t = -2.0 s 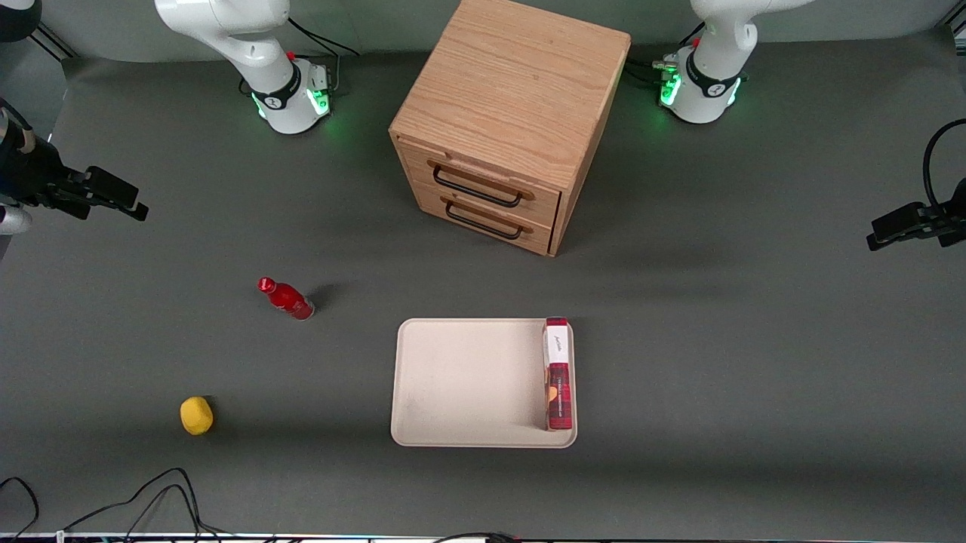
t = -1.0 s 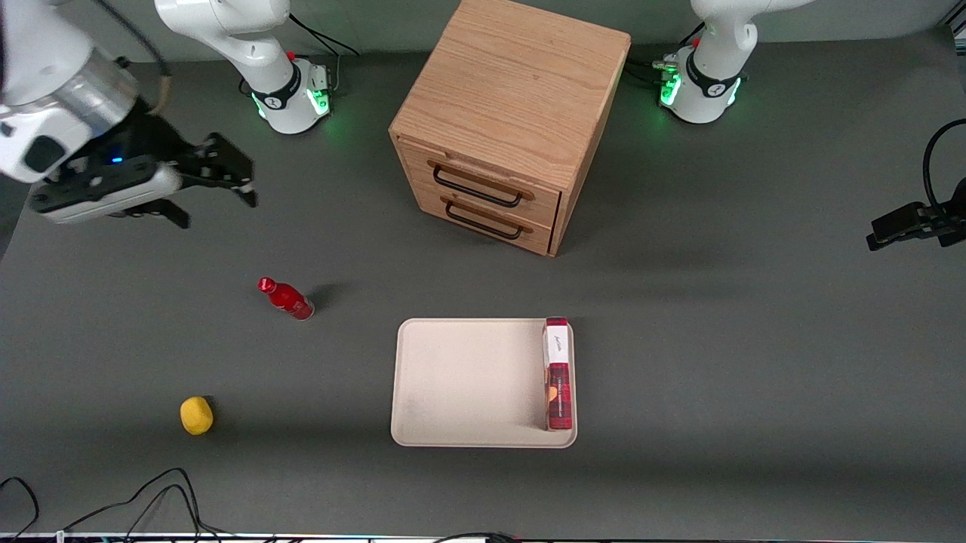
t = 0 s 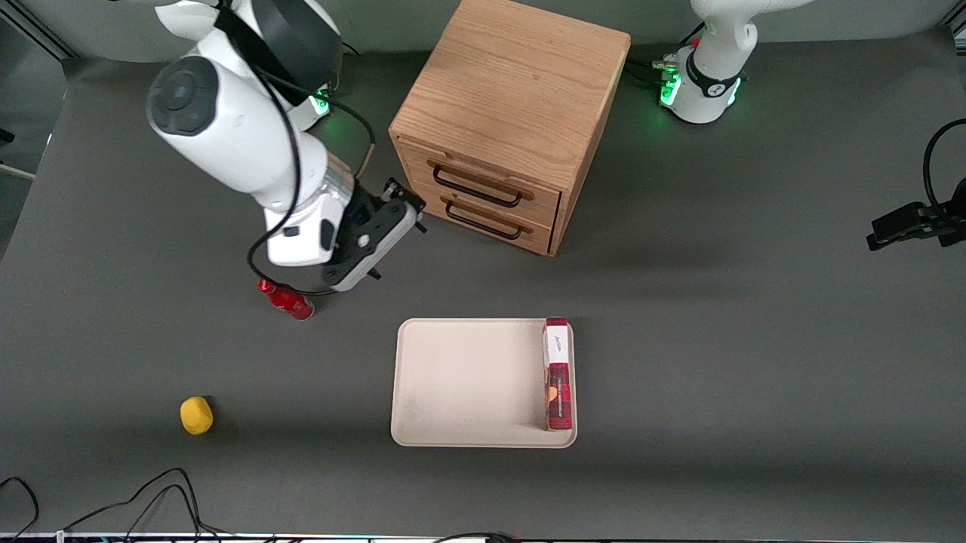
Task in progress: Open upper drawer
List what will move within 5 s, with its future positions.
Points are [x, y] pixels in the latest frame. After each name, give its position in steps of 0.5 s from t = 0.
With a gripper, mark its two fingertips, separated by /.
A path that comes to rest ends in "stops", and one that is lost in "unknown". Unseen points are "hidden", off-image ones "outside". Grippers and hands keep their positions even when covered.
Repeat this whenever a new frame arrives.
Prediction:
wooden upper drawer with black handle: [503, 115] [503, 115] [503, 115] [503, 115] [503, 115] [502, 116] [499, 123] [496, 131] [492, 141] [487, 150] [483, 159]
gripper: [380, 272]/[422, 229] [431, 241]/[461, 199] [443, 236]/[470, 195] [453, 229]/[478, 188] [453, 229]/[478, 190] [452, 232]/[478, 192] [444, 241]/[470, 202] [440, 248]/[466, 208] [435, 259]/[462, 219] [439, 271]/[465, 231] [435, 284]/[462, 244]

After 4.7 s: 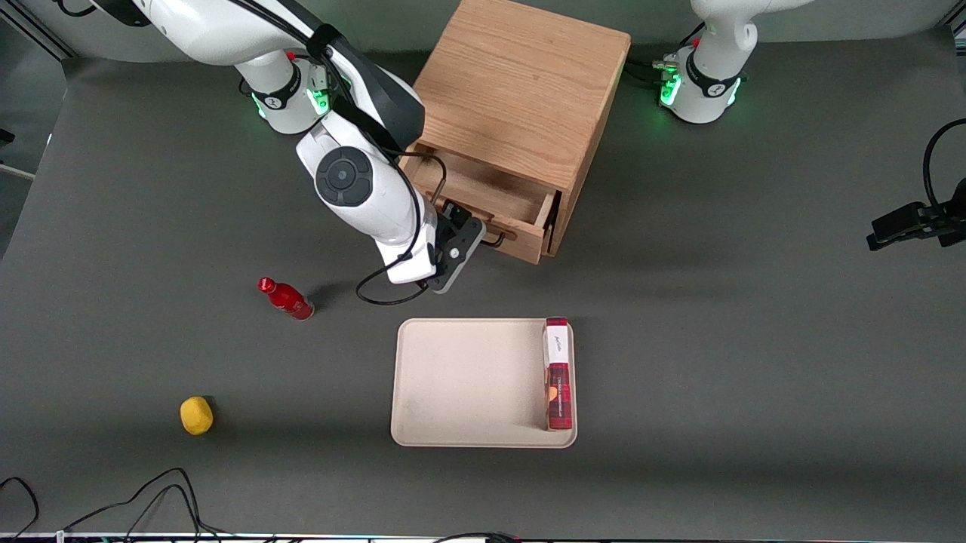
wooden upper drawer with black handle: [486, 152] [481, 162] [477, 173] [472, 186] [467, 198] [460, 212] [454, 225] stops
gripper: [439, 275]/[465, 235] [434, 287]/[460, 247] [424, 297]/[451, 257] [412, 312]/[440, 272] [408, 322]/[437, 283] [401, 337]/[432, 297] [388, 347]/[421, 308] [387, 355]/[421, 315] [382, 355]/[416, 315] [333, 343]/[371, 302] [269, 289]/[312, 248]

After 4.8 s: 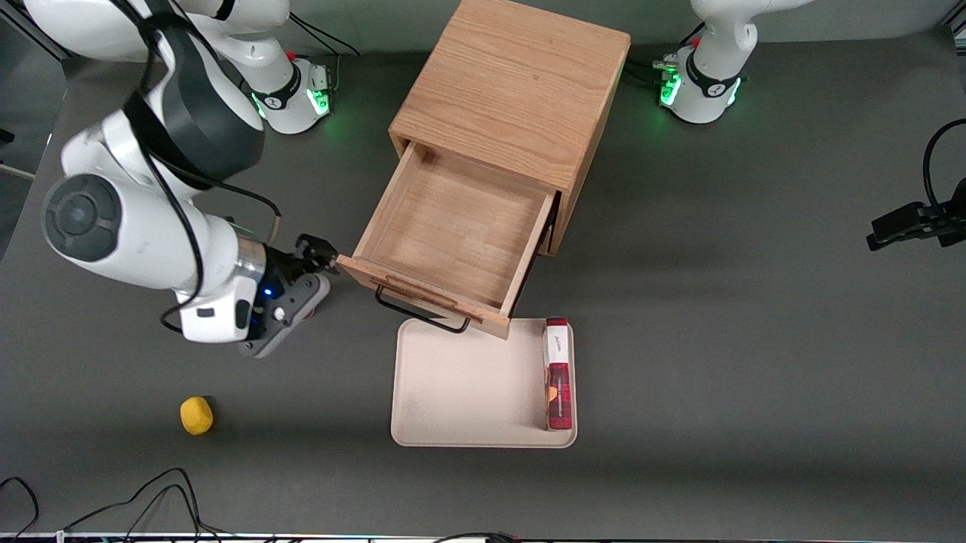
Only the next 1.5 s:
gripper: [293, 311]/[333, 270] [234, 231]/[286, 197] [156, 227]/[204, 216] [125, 217]/[178, 218]

